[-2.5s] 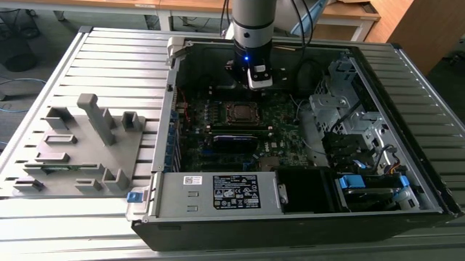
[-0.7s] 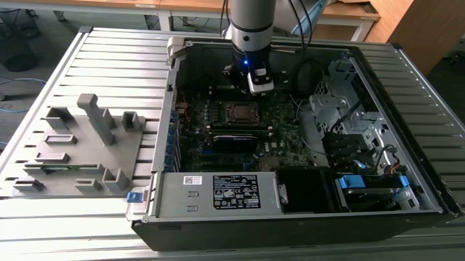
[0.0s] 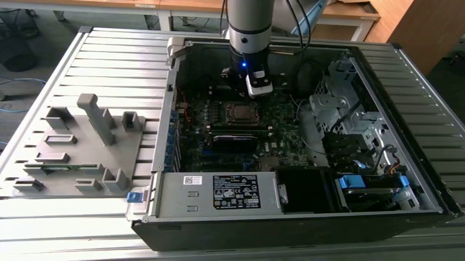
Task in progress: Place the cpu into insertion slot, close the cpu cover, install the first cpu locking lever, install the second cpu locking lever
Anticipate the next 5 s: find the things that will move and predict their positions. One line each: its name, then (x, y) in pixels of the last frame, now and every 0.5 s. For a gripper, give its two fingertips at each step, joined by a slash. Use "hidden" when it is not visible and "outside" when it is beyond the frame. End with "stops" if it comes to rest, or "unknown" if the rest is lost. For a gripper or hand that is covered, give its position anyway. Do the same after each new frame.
gripper: (250, 103)/(249, 103) (249, 106)/(249, 106) (249, 109)/(249, 109) (249, 110)/(248, 110) stops

